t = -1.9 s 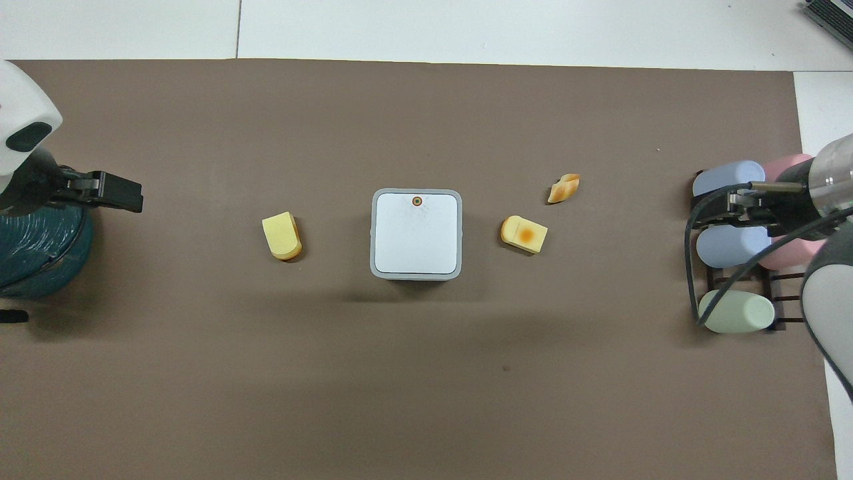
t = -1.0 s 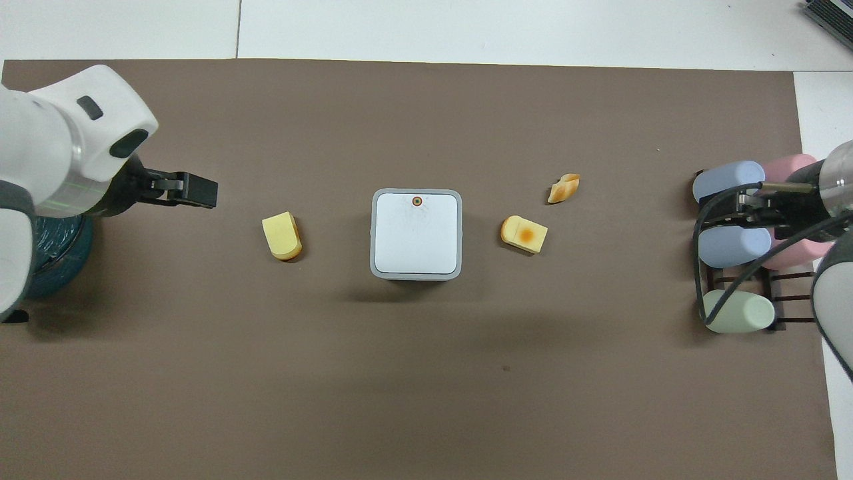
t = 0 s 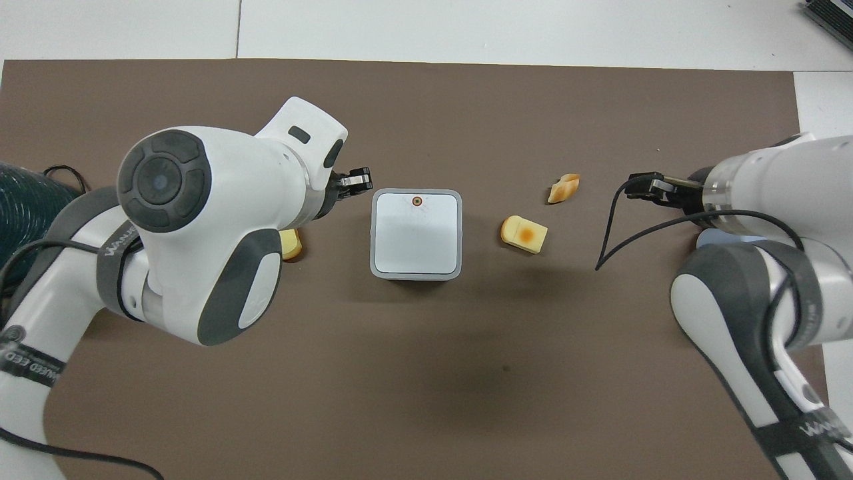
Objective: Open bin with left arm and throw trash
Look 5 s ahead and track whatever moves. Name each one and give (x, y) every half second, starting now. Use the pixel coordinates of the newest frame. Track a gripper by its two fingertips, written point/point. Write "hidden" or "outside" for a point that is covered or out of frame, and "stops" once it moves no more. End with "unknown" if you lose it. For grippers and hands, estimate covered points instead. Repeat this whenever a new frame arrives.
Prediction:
small orange food scrap: (564, 188) (564, 188) (564, 188) (563, 186) (572, 188) (584, 197) (534, 202) (468, 207) (420, 240) (393, 258) (391, 259)
robot's left gripper: (349, 185)/(344, 186) (370, 166)/(368, 166) (385, 173)/(384, 173) (407, 186)/(406, 186) (412, 186)/(411, 187) (386, 166)/(385, 167) (298, 161)/(296, 162) (234, 186)/(204, 192) (259, 206)/(209, 217) (280, 218)/(240, 228) (304, 223)/(270, 231)
robot's right gripper: (684, 207)/(630, 191) (634, 190)/(589, 173) (602, 193)/(561, 176) (571, 196)/(546, 183) (573, 190)/(569, 188) (589, 200)/(586, 199) (534, 208)/(530, 206) (457, 213)/(455, 211) (452, 238)/(421, 215) (483, 222)/(441, 192) (540, 223)/(495, 205)

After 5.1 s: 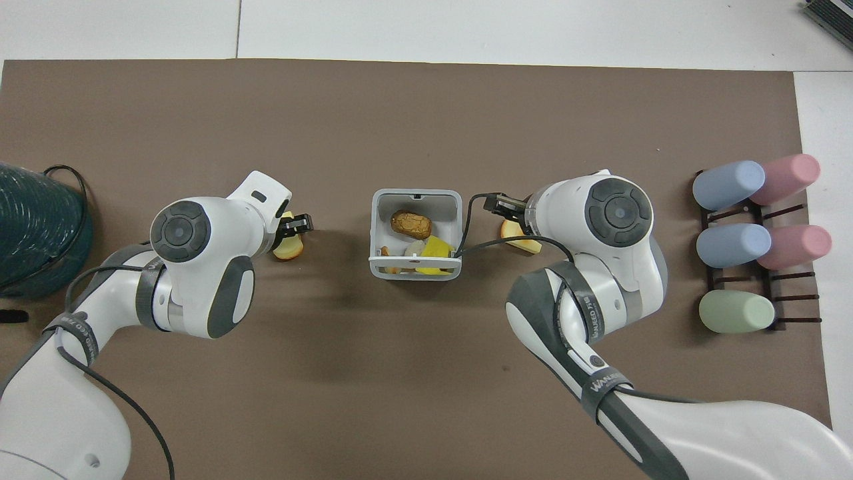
yellow food chunk: (284, 236) (292, 223) (344, 215) (403, 228) (407, 238) (403, 238) stops
yellow food chunk with orange spot: (524, 235) (524, 235) (527, 235) (538, 228) (549, 221) (533, 216) (456, 223) (435, 231) (441, 233) stops
robot's left gripper: (303, 223)/(271, 230) (289, 213)/(284, 215) (329, 199)/(324, 201) (402, 210)/(397, 212) (431, 212)/(391, 228) (392, 185)/(341, 208) (252, 165)/(194, 182) (134, 183)/(65, 190) (135, 191)/(63, 194) (140, 193)/(68, 194) (142, 196)/(71, 198)
robot's right gripper: (543, 227)/(499, 210) (552, 238)/(516, 229) (534, 235)/(529, 234) (545, 224)/(542, 223) (558, 219)/(555, 218) (543, 213)/(541, 212) (458, 227)/(455, 226) (454, 231)/(432, 221) (466, 233)/(419, 212) (574, 215)/(519, 198) (690, 212)/(627, 196)

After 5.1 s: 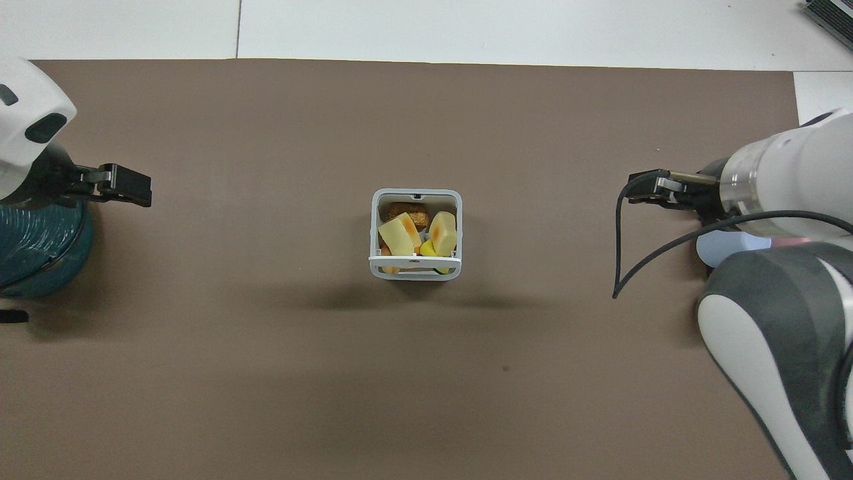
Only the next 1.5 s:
robot's right gripper: (699, 211)/(635, 196) (746, 219)/(674, 209) stops

